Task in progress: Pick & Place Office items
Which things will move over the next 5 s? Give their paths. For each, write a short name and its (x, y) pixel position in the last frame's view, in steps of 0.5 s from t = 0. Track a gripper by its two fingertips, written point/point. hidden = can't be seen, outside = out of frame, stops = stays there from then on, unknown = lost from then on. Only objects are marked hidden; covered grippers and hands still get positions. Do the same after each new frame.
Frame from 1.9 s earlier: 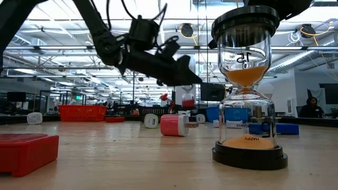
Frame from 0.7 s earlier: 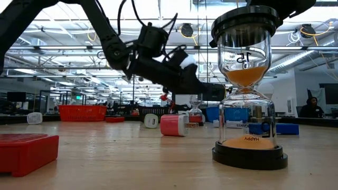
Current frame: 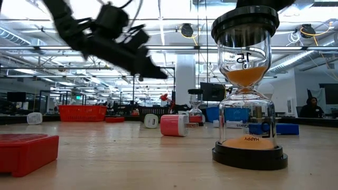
small hourglass with pink sand: (195, 107) (195, 107) (195, 107) (195, 107) (197, 102) (206, 92) (218, 90) hidden hidden hidden hidden
robot's left gripper: (167, 77)/(168, 76) (143, 75)/(143, 75) (144, 75)/(144, 75) (143, 78)/(143, 78) stops
robot's right gripper: (217, 40)/(221, 44) (214, 71)/(216, 73) (197, 85)/(206, 87) (191, 101)/(200, 101) (190, 108)/(196, 107) (199, 80)/(205, 82) (214, 90)/(221, 91) (214, 104)/(220, 103) (214, 110)/(220, 109) (216, 111)/(222, 108) (212, 97)/(220, 95)

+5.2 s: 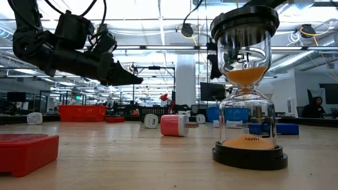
robot's left gripper: (142, 81)/(142, 81) (141, 85)/(141, 85) (139, 89)/(139, 88) (110, 104)/(113, 103) (110, 111)/(123, 114) (109, 119)/(121, 122) (111, 122)/(117, 124) (115, 114)/(124, 116) (116, 116)/(122, 118) (118, 118)/(123, 120) (121, 120)/(121, 120)
robot's right gripper: (213, 84)/(219, 83) (226, 82)/(227, 82) (225, 76)/(225, 76) (224, 73)/(224, 73) stops

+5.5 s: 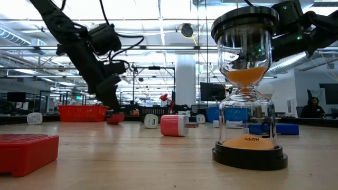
small red box: (116, 119) (115, 121) (112, 121) (99, 121) (91, 121) (92, 121) (93, 121) (94, 121) (98, 121) (84, 96) (79, 95)
robot's left gripper: (119, 112)/(120, 112) (119, 115)/(122, 116) (112, 120)/(112, 120) (90, 117)/(90, 118) (88, 109)/(103, 110) (84, 121)/(103, 125) (86, 124)/(95, 127) (76, 123)/(95, 130) (85, 127)/(96, 130) (78, 97)/(86, 99) (79, 95)/(86, 97)

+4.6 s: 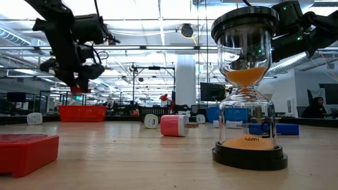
robot's left gripper: (78, 91)/(85, 93) (78, 98)/(85, 99) (89, 109)/(96, 110) (94, 111)/(105, 111) (91, 100)/(99, 100) (118, 93)/(118, 93) (92, 96)/(92, 96) (42, 101)/(45, 105) (32, 105)/(43, 112) (34, 117)/(41, 124) (53, 118)/(55, 124)

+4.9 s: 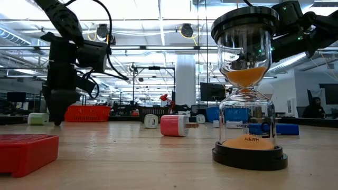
green and white USB charger: (38, 119) (41, 118) (43, 117) (46, 116) (109, 95) (144, 86) hidden hidden hidden hidden hidden
robot's left gripper: (51, 120)/(54, 125) (43, 105)/(40, 111) (34, 113)/(28, 120) (36, 114)/(32, 118) (105, 100)/(107, 103) (149, 81)/(153, 80) (149, 106)/(154, 106) (146, 112)/(154, 111) (146, 107)/(154, 107) (150, 94)/(150, 94) (149, 76)/(149, 76)

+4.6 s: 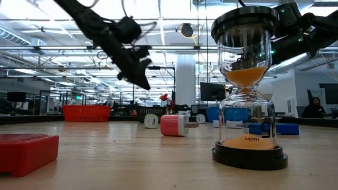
small white box: (226, 124) (226, 124) (226, 124) (226, 124) (226, 124) (226, 124) (226, 124) (226, 124) (226, 123) (204, 87) (190, 75)
robot's left gripper: (149, 90)/(150, 90) (148, 74)/(148, 74) (141, 83)/(141, 83) (147, 74)/(147, 74) (152, 88)/(152, 88) (153, 87)/(153, 87) (152, 88)/(153, 87) (152, 88)/(152, 88) (151, 92)/(153, 87) (164, 81)/(167, 65) (186, 82)/(187, 63)
robot's right gripper: (225, 79)/(225, 79) (225, 79)/(225, 79) (233, 91)/(233, 91) (249, 94)/(249, 94) (270, 100)/(270, 100) (250, 107)/(251, 104) (235, 122)/(240, 121) (232, 137)/(236, 133) (232, 134)/(233, 131) (206, 95)/(207, 90) (196, 83)/(198, 77)

